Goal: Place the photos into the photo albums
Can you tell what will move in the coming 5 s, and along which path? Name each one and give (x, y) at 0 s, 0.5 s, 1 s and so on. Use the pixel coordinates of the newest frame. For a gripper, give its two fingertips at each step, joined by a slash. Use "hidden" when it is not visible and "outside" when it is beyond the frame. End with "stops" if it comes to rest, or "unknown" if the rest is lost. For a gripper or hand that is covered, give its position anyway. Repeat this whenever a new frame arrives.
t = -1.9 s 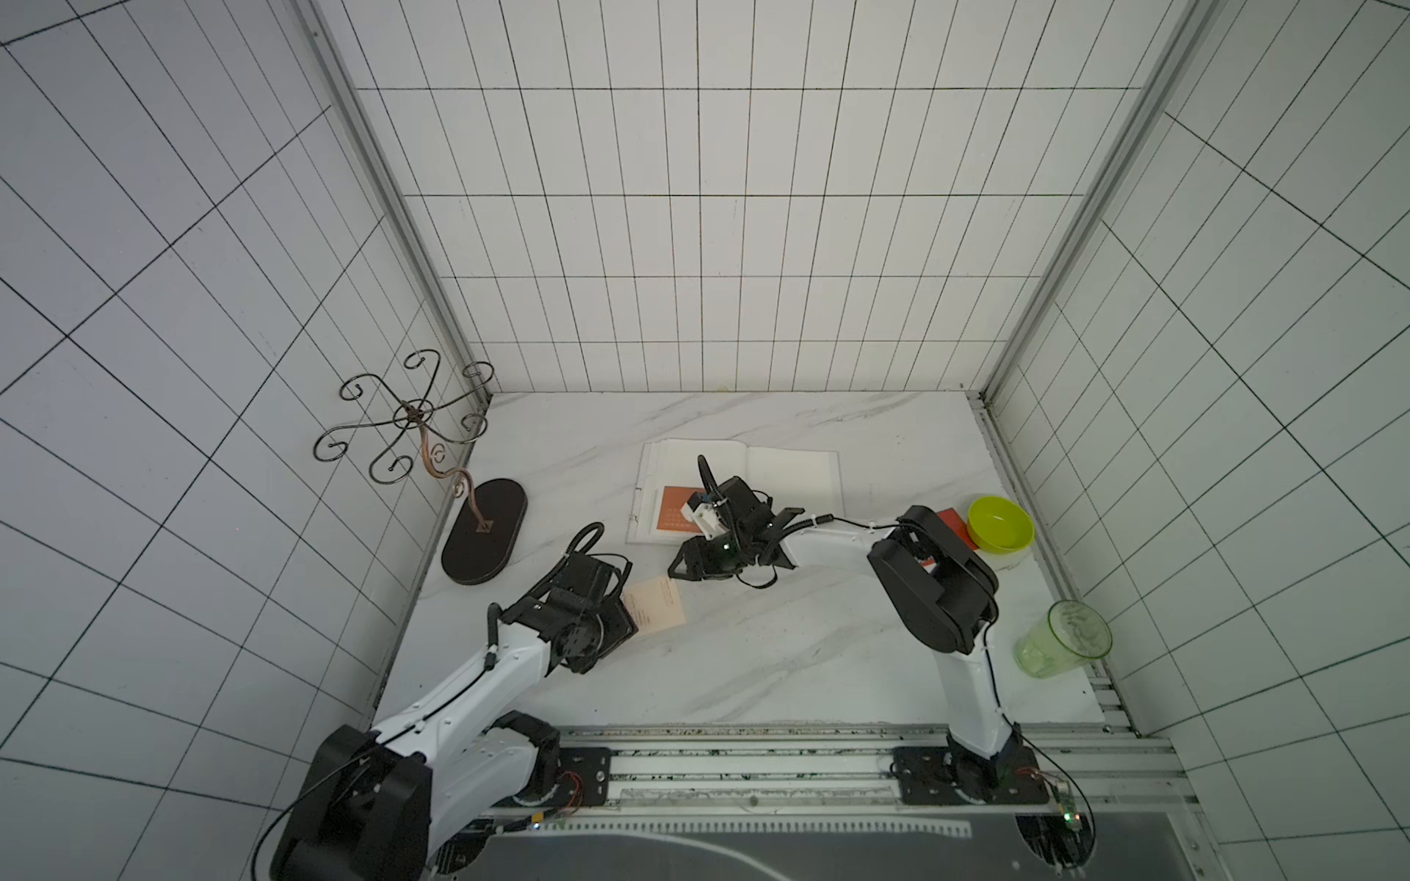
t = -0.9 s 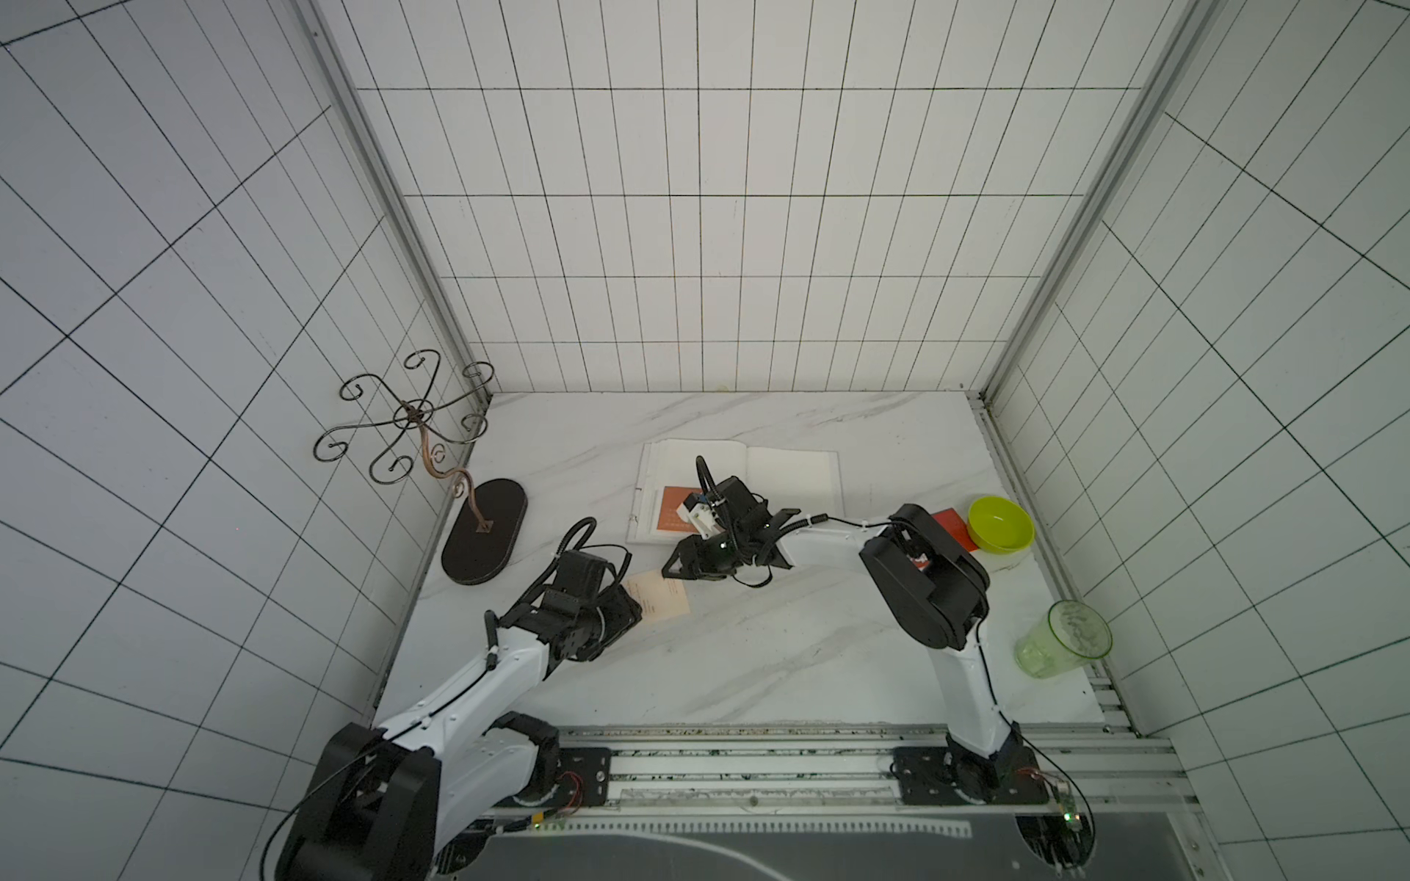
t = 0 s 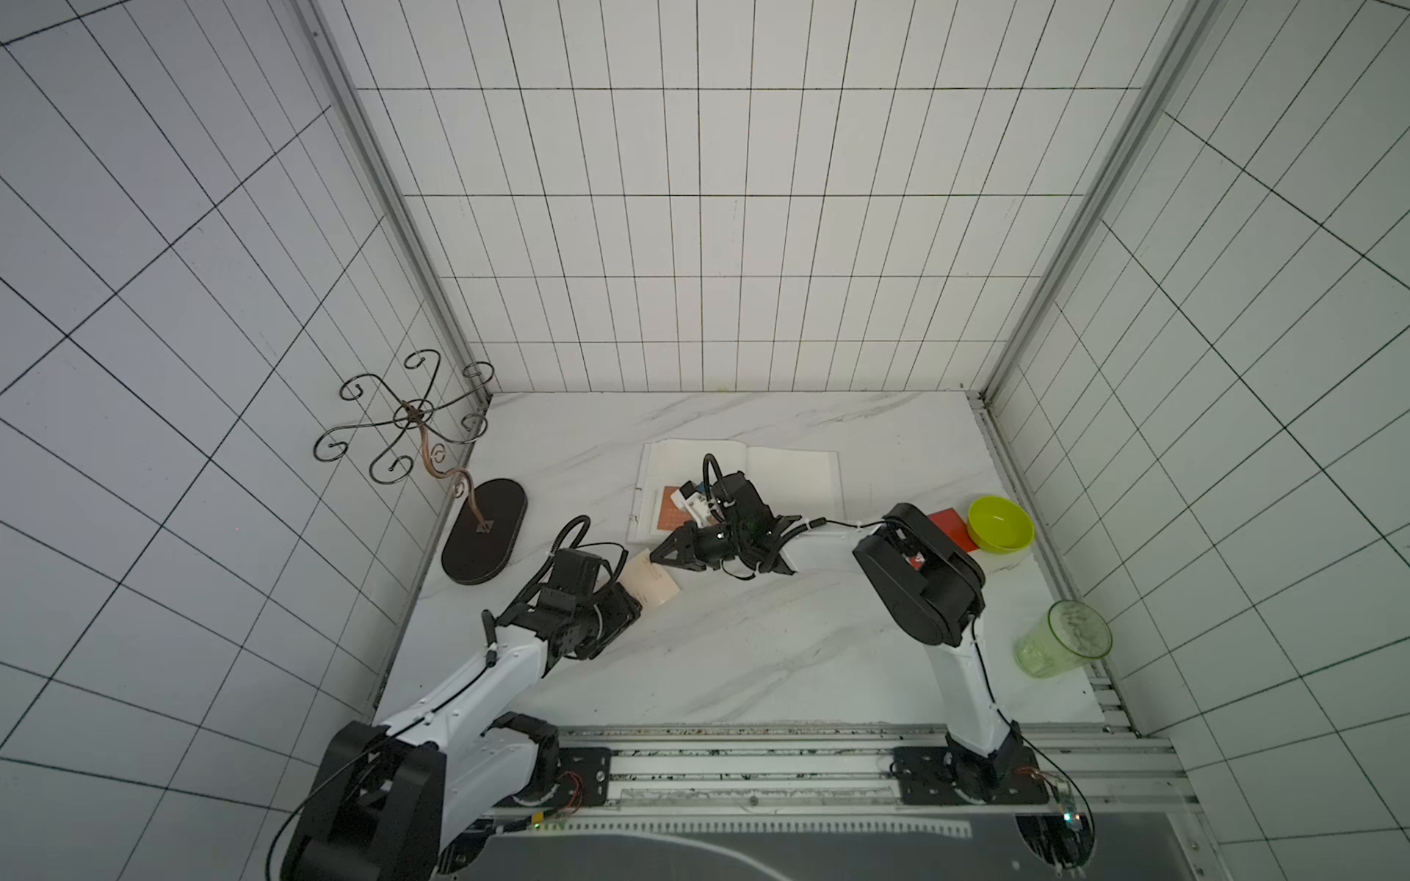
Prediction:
pale peach photo card with orange stripe: (639, 586) (641, 584) (641, 581) (651, 569) (673, 548) (715, 515) (757, 482) (786, 465) (794, 470) (803, 476) (793, 469)
robot's left gripper: (613, 633)/(639, 609) (613, 632)/(639, 609) (605, 630)/(632, 607) (594, 600)/(624, 582) (614, 562)/(642, 548) (642, 487)/(665, 482) (696, 462)/(714, 468) (705, 434)/(722, 440) (694, 431)/(716, 432) (693, 440)/(714, 439) (694, 455)/(715, 452)
robot's right gripper: (650, 559)/(655, 561) (655, 569)/(658, 570) (658, 565)/(658, 565) (663, 561)/(663, 561) (682, 525)/(683, 525) (728, 491)/(728, 491) (778, 469)/(778, 469) (830, 455)/(831, 455) (860, 454)/(860, 454) (839, 473)/(840, 473) (814, 466)/(815, 466)

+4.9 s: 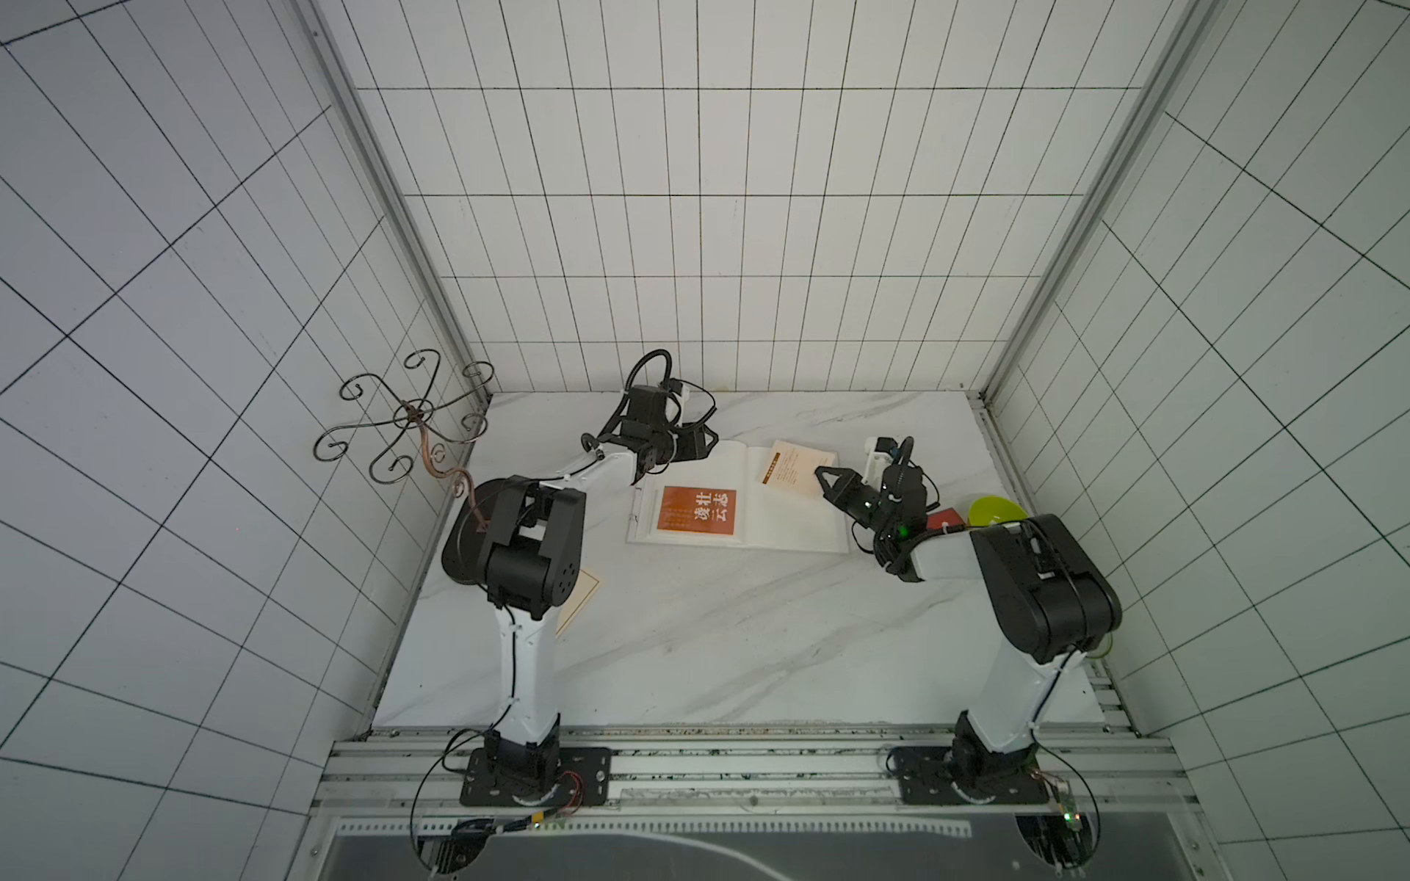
pale peach photo card with orange stripe: (797, 469) (782, 467) (787, 462) (786, 470) (778, 478) (765, 471) (756, 467) (746, 468) (736, 468) (726, 469) (719, 469)
robot's left gripper: (698, 441)/(718, 439) (680, 468)/(699, 464) (678, 469)/(697, 464) (677, 469)/(697, 464) (677, 469)/(696, 464) (670, 470)/(689, 463) (649, 473)/(669, 465) stops
robot's right gripper: (819, 469)/(819, 469) (802, 462)/(802, 462) (809, 462)/(809, 462) (808, 471)/(808, 471) (800, 477)/(800, 477) (787, 470)/(787, 470) (778, 465)/(778, 466) (779, 460)/(787, 468) (775, 463)/(777, 465) (745, 462)/(750, 467) (737, 461)/(743, 466)

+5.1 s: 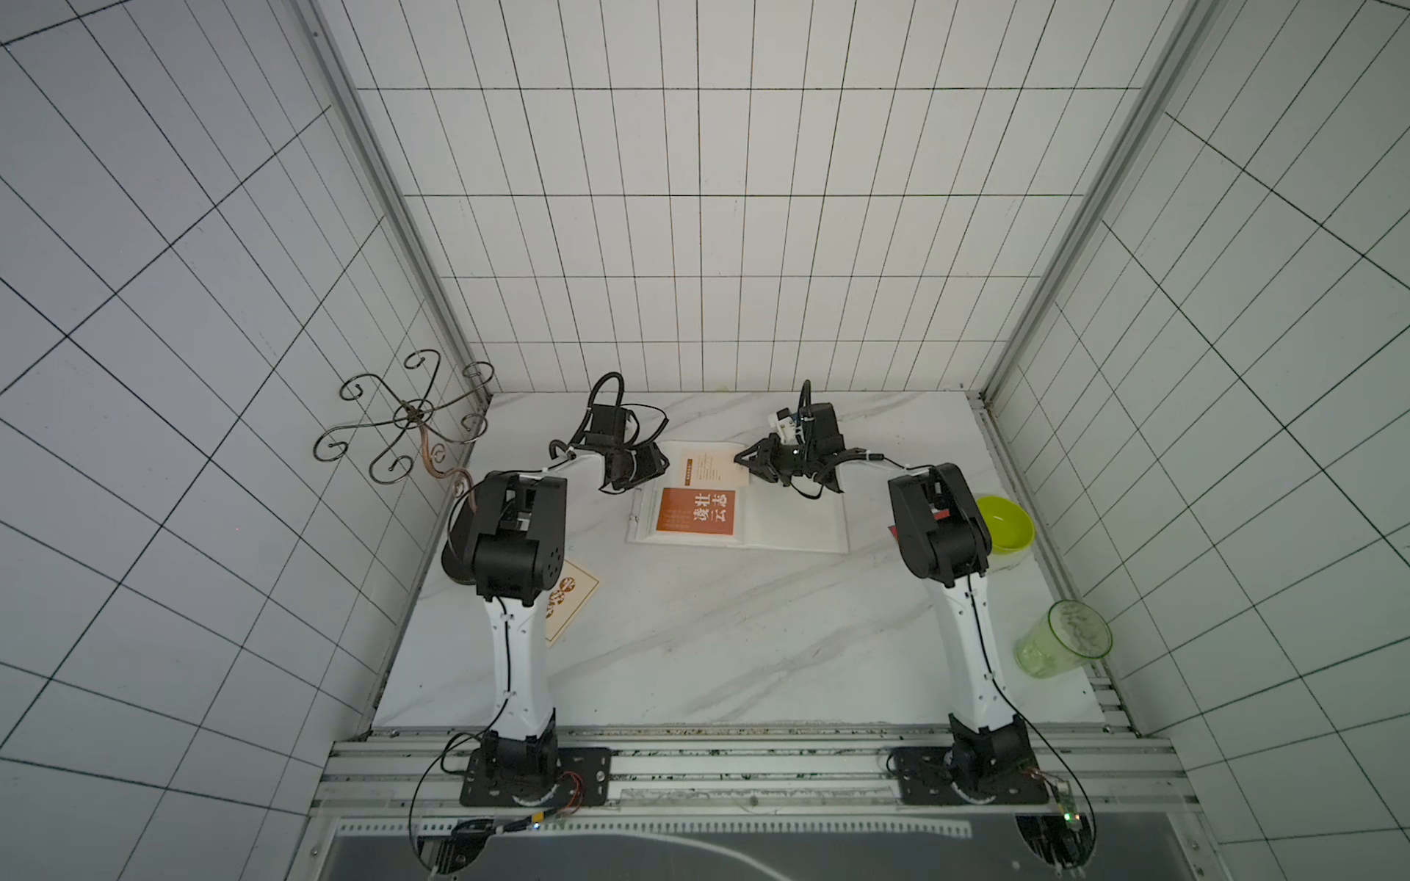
robot's left gripper: (650, 473)/(669, 465) (650, 473)/(669, 464) (650, 473)/(669, 464) (644, 479)/(663, 470) (653, 489)/(674, 481) (656, 503)/(676, 495) stops
robot's right gripper: (734, 458)/(738, 463) (723, 458)/(727, 465) (737, 447)/(744, 457) (772, 451)/(782, 461) (804, 480)/(821, 487) (813, 499)/(834, 506) (817, 507)/(833, 512) (823, 511)/(824, 511) (829, 510)/(829, 510) stops

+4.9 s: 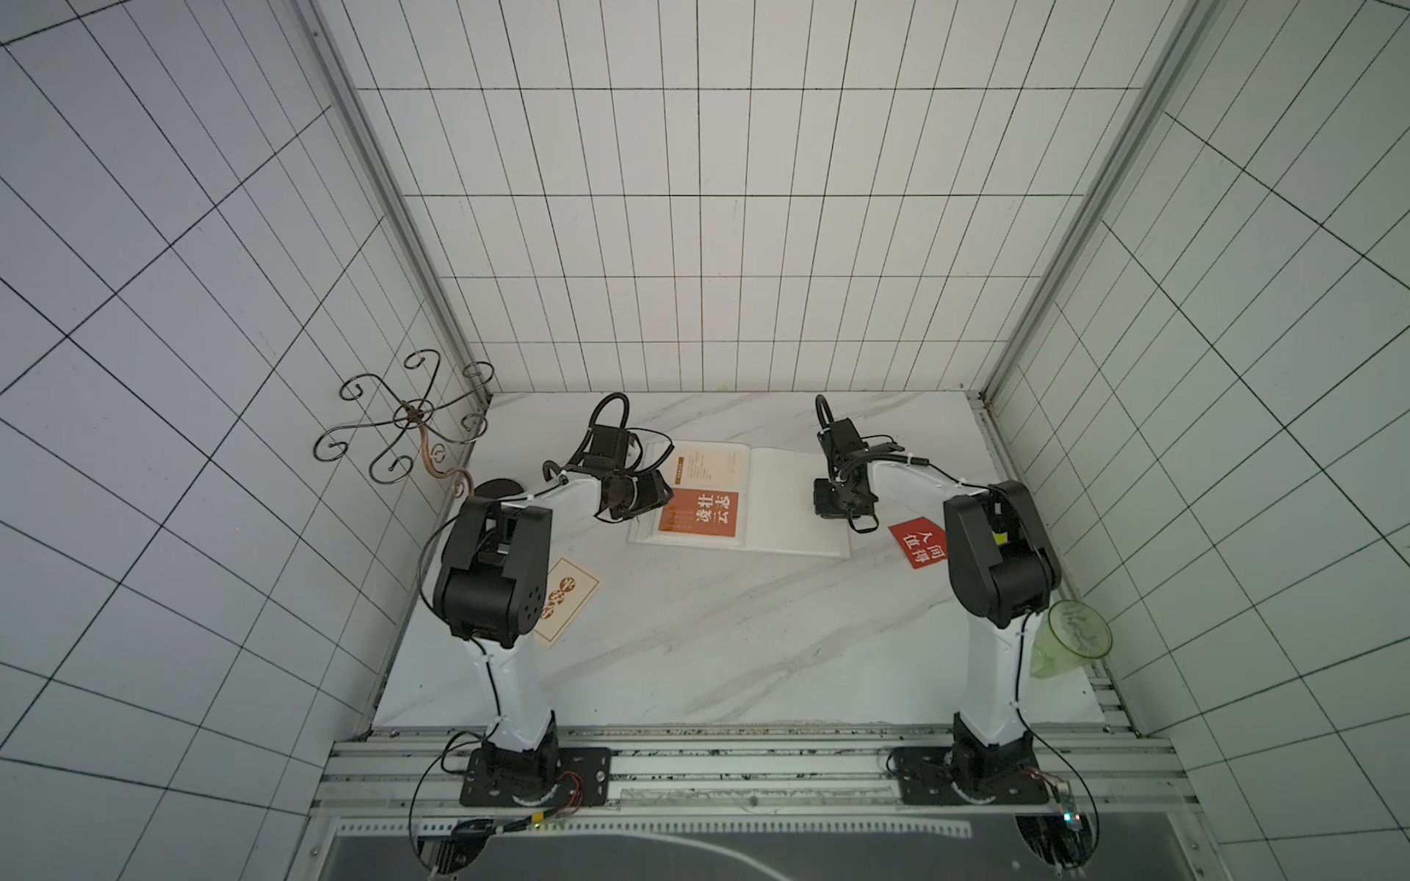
robot's left gripper: (651, 503)/(672, 494) (651, 502)/(672, 494) (652, 502)/(673, 493) (653, 501)/(674, 492) (672, 505)/(693, 499) (677, 507)/(699, 501) (679, 507)/(700, 502) (739, 497)/(772, 508) (802, 525)/(836, 549) stops
robot's right gripper: (828, 511)/(837, 511) (833, 512)/(833, 512) (811, 477)/(812, 477) (809, 496)/(830, 499) (815, 517)/(832, 518) (803, 516)/(809, 516) (764, 496)/(776, 500) (815, 478)/(827, 484) (869, 494)/(881, 502) (884, 494)/(897, 503) (887, 497)/(900, 506)

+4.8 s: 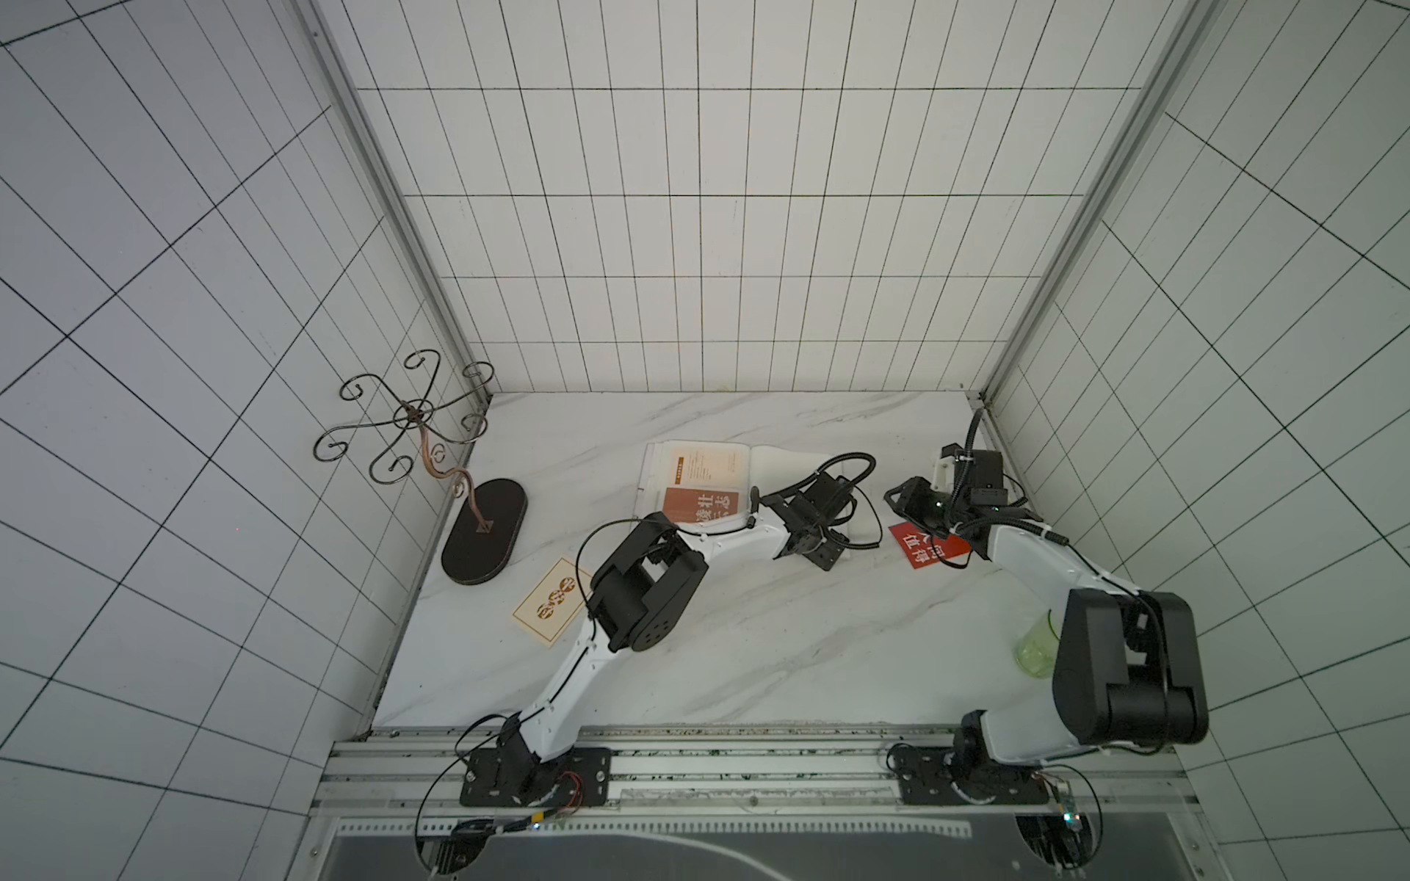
cream photo card with red ornament: (557, 599) (557, 599) (557, 599) (557, 599) (557, 599) (557, 599) (557, 599) (557, 599) (558, 597) (609, 601) (643, 623)
robot's left gripper: (805, 529)/(835, 550) (807, 530)/(833, 549) (816, 535)/(818, 536) (793, 518)/(794, 518) (716, 495)/(717, 495) (666, 504)/(684, 497) (566, 528)/(590, 512) (521, 591)/(558, 560) (524, 592)/(560, 562) (584, 598)/(610, 565) (599, 594)/(630, 564)
robot's right gripper: (887, 495)/(900, 504) (885, 498)/(898, 507) (884, 499)/(896, 507) (882, 497)/(893, 506) (847, 509)/(857, 516) (804, 499)/(814, 505) (713, 493)/(726, 492) (620, 559)/(633, 560) (622, 567)/(634, 568) (663, 564)/(676, 567) (686, 578)/(702, 584)

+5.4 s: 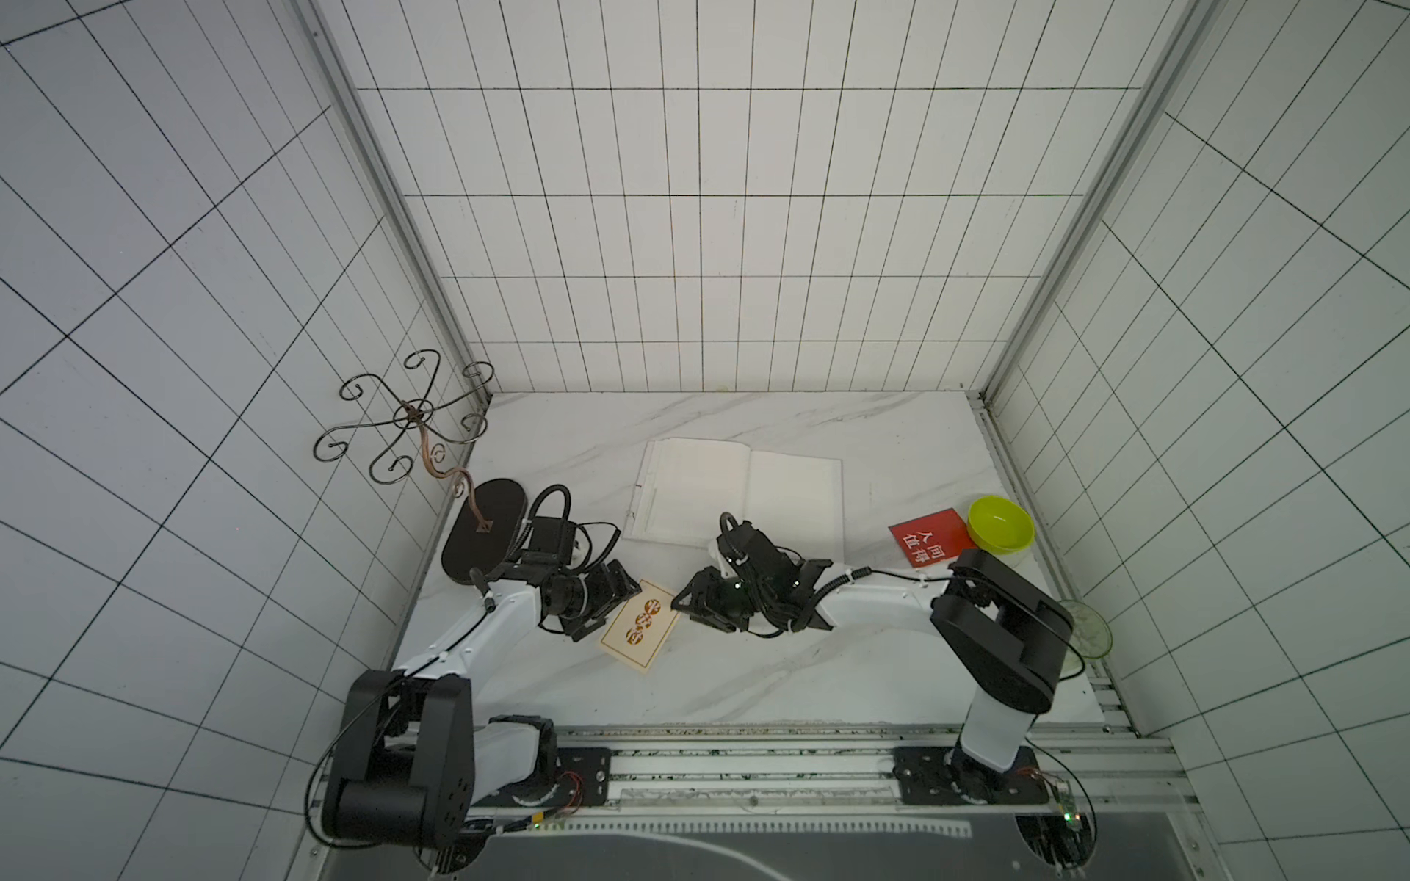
robot's left gripper: (606, 619)/(639, 590) (605, 637)/(640, 607) (610, 640)/(644, 609) (606, 631)/(641, 602) (598, 615)/(636, 591) (613, 632)/(648, 604) (629, 641)/(657, 610) (620, 635)/(650, 607) (635, 625)/(661, 597) stops

